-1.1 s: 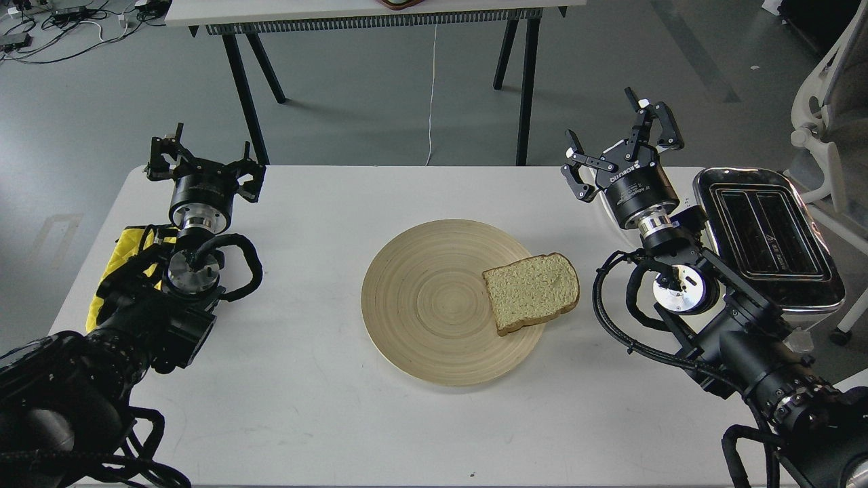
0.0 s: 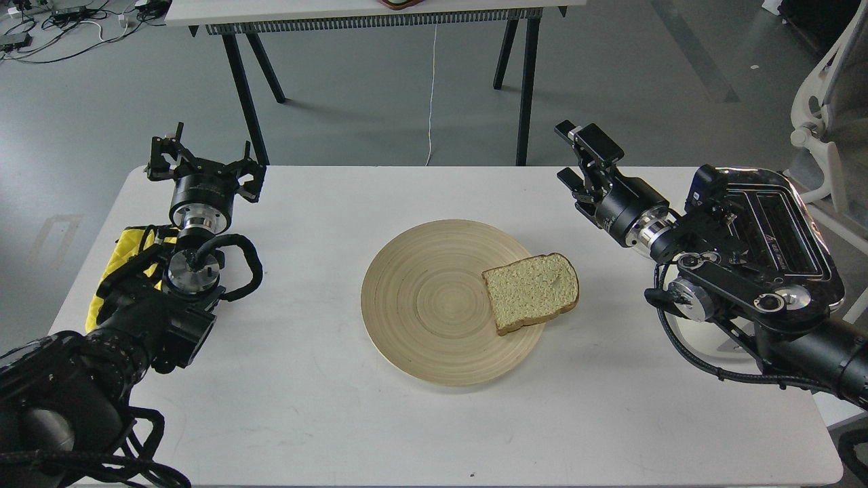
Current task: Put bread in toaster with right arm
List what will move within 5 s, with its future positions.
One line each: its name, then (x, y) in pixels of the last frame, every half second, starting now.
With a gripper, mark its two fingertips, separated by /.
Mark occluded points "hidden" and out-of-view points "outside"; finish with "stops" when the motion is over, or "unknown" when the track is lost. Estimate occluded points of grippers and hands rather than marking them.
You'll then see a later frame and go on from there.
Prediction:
slice of bread: (530, 291) (530, 291) (530, 291) (529, 291) (528, 290) (556, 222) (699, 174) (838, 160) (808, 196) (778, 216) (751, 228)
robot's right gripper: (565, 132)/(566, 173) (567, 191)/(585, 221) (575, 238)/(597, 265) (561, 258)/(576, 275) (559, 270)/(561, 272) (587, 208)/(587, 208) (770, 87)/(770, 88) outside (860, 169)/(860, 169) (820, 185)/(832, 195) (806, 158)/(836, 187)

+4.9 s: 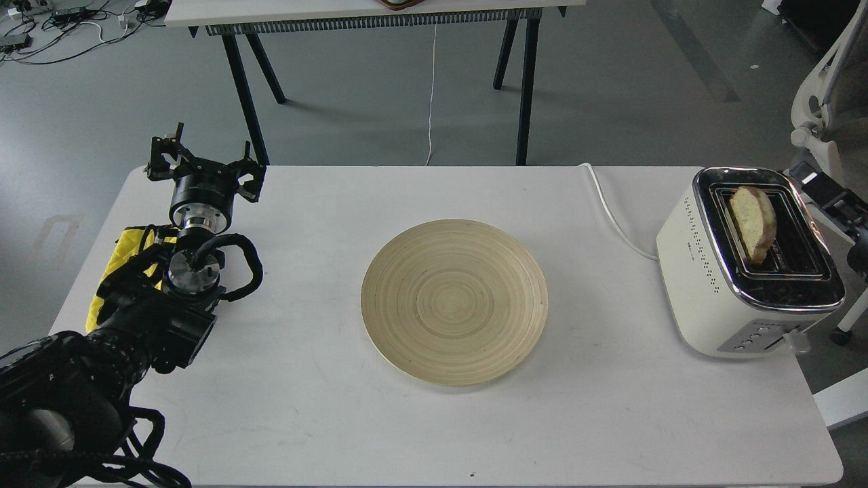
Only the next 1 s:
robot's right gripper: (802, 164)/(833, 192) (742, 78)/(733, 128) (600, 95)/(563, 142)

